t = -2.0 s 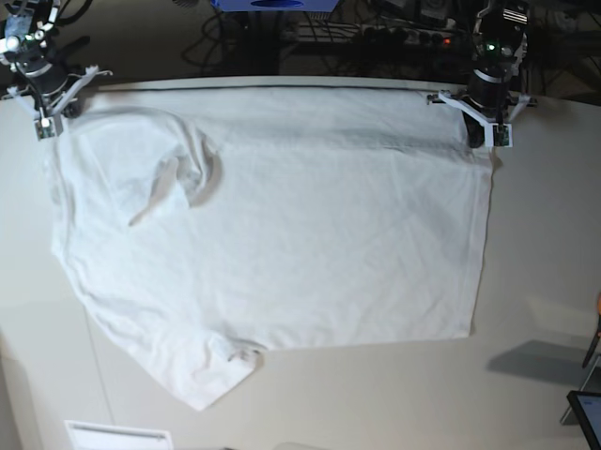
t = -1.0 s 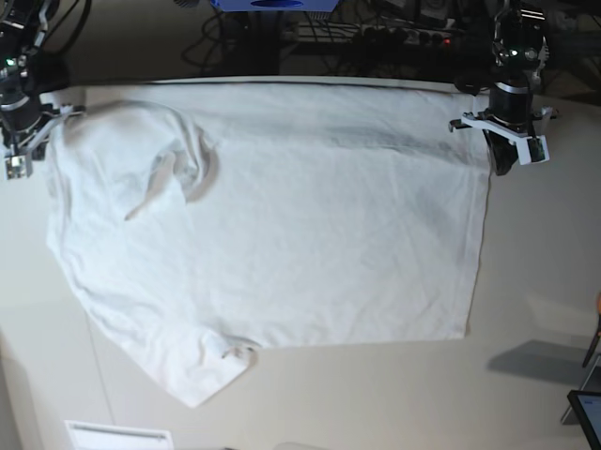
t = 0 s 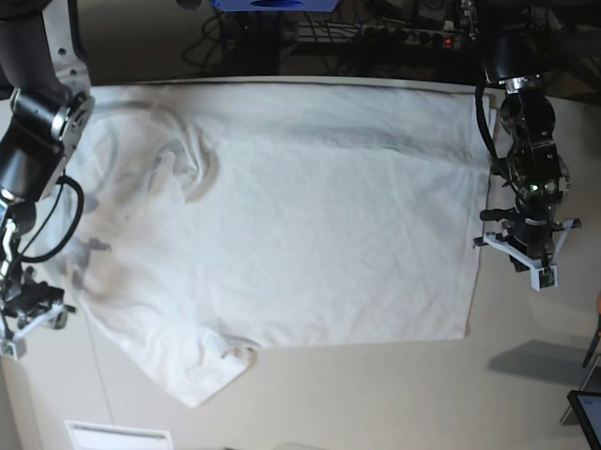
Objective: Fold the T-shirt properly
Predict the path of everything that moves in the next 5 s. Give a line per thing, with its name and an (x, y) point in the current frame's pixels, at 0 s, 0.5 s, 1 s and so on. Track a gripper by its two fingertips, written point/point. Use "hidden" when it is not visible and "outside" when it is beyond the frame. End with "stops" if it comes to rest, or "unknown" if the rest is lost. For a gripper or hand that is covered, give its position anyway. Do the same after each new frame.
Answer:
robot's left gripper: (516, 260)/(515, 261) (516, 274)/(515, 274) (528, 267)/(527, 268) (529, 266)/(525, 266) (542, 293)/(511, 302) (498, 325)/(466, 338) (500, 306)/(467, 317) (475, 308)/(442, 319) (463, 310)/(444, 316) (453, 313)/(451, 314) (453, 325)/(450, 325)
robot's right gripper: (65, 321)/(50, 317) (94, 327)/(66, 316) (109, 323)/(82, 311) (126, 321)/(97, 313) (113, 313)/(111, 312) (113, 308)/(111, 308) (113, 308)/(111, 308) (113, 308)/(111, 308) (113, 308)/(110, 308) (112, 308)/(110, 308) (105, 322)/(102, 322)

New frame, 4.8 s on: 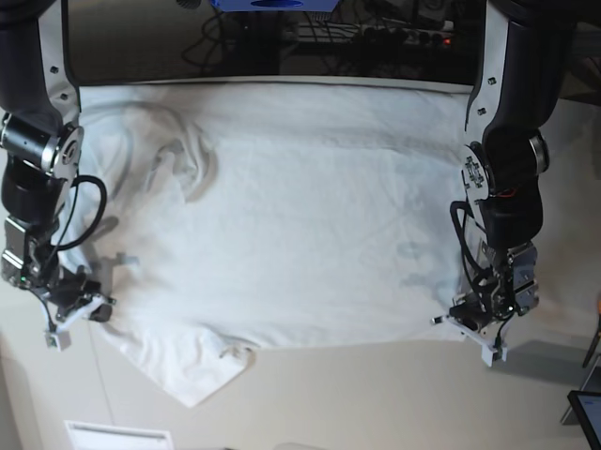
white T-shirt: (260, 224) (259, 225) (257, 219) (257, 208) (257, 199) (256, 194) stops
robot's left gripper: (456, 318)/(454, 318) (459, 315)/(457, 315) (471, 309)/(469, 308) (473, 292)/(471, 291) (476, 262)/(473, 261) (483, 242)/(480, 242) (467, 219)/(464, 218) stops
robot's right gripper: (108, 316)/(106, 315) (103, 323)/(101, 322) (89, 325)/(87, 324) (80, 300)/(78, 299) (81, 282)/(79, 282) (85, 278)/(83, 278) (88, 273)/(81, 272) (55, 305)/(33, 297) (151, 338)/(128, 343) (179, 341)/(153, 345) (209, 325)/(182, 332)

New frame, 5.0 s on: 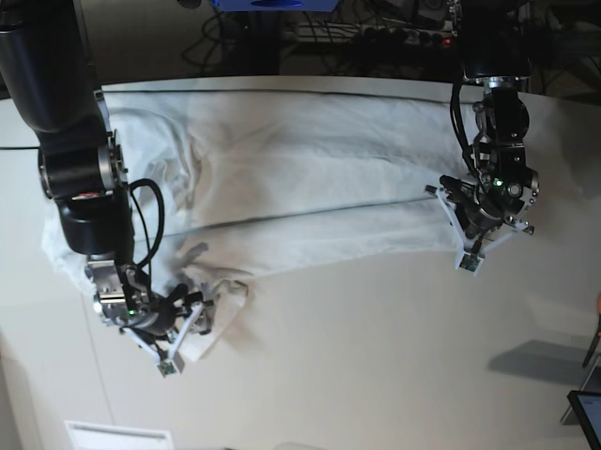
white T-shirt: (254, 190) (254, 190) (254, 189) (255, 186) (257, 181) (257, 179) stops
robot's left gripper: (463, 220)/(460, 219) (463, 220)/(460, 219) (463, 222)/(461, 221) (464, 230)/(462, 229) (465, 230)/(462, 229) (464, 234)/(462, 233) (456, 238)/(454, 237) (459, 242)/(457, 241) (458, 239)/(455, 238) (459, 225)/(457, 224) (458, 214)/(456, 213)
robot's right gripper: (209, 325)/(182, 332) (191, 324)/(190, 324) (180, 325)/(179, 325) (148, 314)/(146, 315) (135, 232)/(134, 232) (158, 181)/(157, 181) (137, 152)/(136, 153) (140, 137)/(139, 137) (146, 130)/(145, 131) (143, 128)/(142, 128) (137, 126)/(136, 126)

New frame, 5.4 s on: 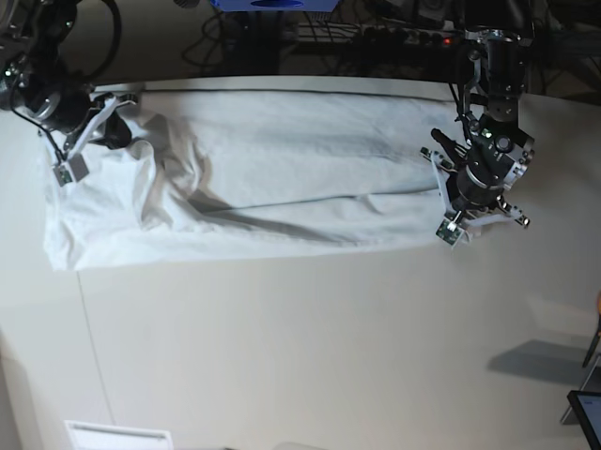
robot's left gripper: (460, 205)/(457, 203) (451, 188)/(448, 185) (455, 196)/(452, 192) (436, 191)/(435, 189) (419, 166)/(418, 164) (432, 188)/(431, 186) (426, 198)/(414, 175) (426, 253)/(401, 233) (430, 223)/(407, 203) (448, 207)/(422, 193) (439, 180)/(435, 178)
robot's right gripper: (133, 142)/(132, 142) (134, 145)/(133, 145) (124, 149)/(123, 149) (133, 158)/(132, 158) (135, 152)/(134, 152) (136, 153)/(135, 154) (129, 159)/(128, 159) stops

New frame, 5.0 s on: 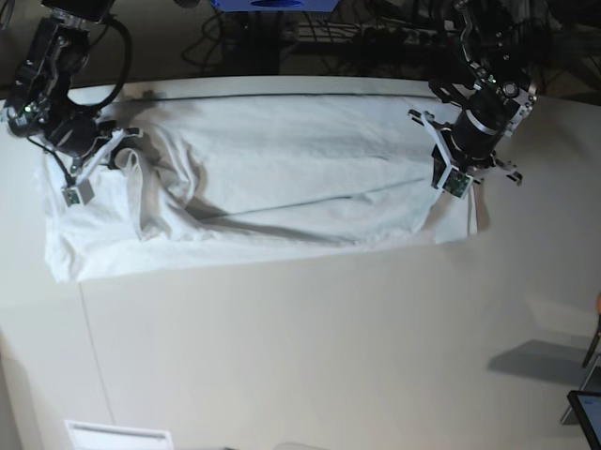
robot's left gripper: (439, 180)/(435, 178) (476, 186)/(472, 184) (464, 183)/(462, 179) (473, 183)/(472, 179) (483, 167)/(482, 163) (497, 170)/(497, 168) (503, 175)/(503, 173) (501, 181)/(501, 179) (485, 172)/(485, 170) stops
robot's right gripper: (128, 160)/(128, 161) (132, 161)/(132, 161) (134, 168)/(134, 168) (133, 170)/(132, 170) (128, 174)/(128, 174) (129, 173)/(128, 173) (126, 180)/(126, 180) (105, 216)/(105, 216) (201, 219)/(180, 233) (240, 212)/(215, 235) (220, 225)/(196, 245)

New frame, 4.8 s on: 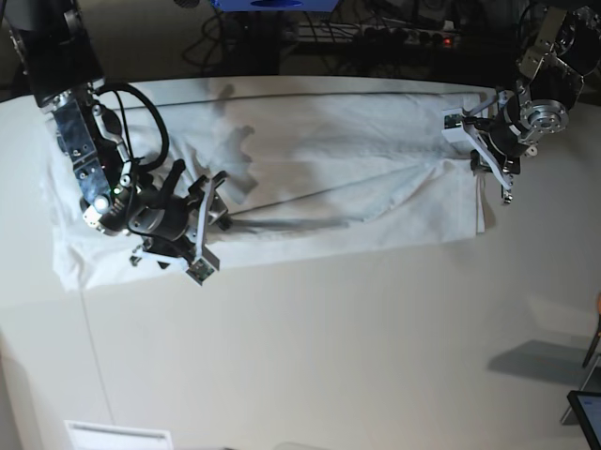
robot's left gripper: (482, 170)/(482, 168) (478, 169)/(478, 167) (478, 170)/(478, 168) (488, 185)/(488, 183) (484, 191)/(483, 189) (485, 174)/(484, 171) (483, 165)/(480, 155) (460, 161)/(450, 138) (432, 199)/(430, 197) (455, 172)/(454, 171) (473, 170)/(472, 168)
robot's right gripper: (230, 220)/(206, 241) (219, 232)/(209, 240) (220, 209)/(218, 210) (216, 191)/(214, 193) (201, 178)/(199, 180) (196, 174)/(195, 175) (196, 173)/(195, 174) (197, 173)/(195, 174) (202, 169)/(201, 171) (196, 163)/(194, 164) (197, 147)/(196, 149)

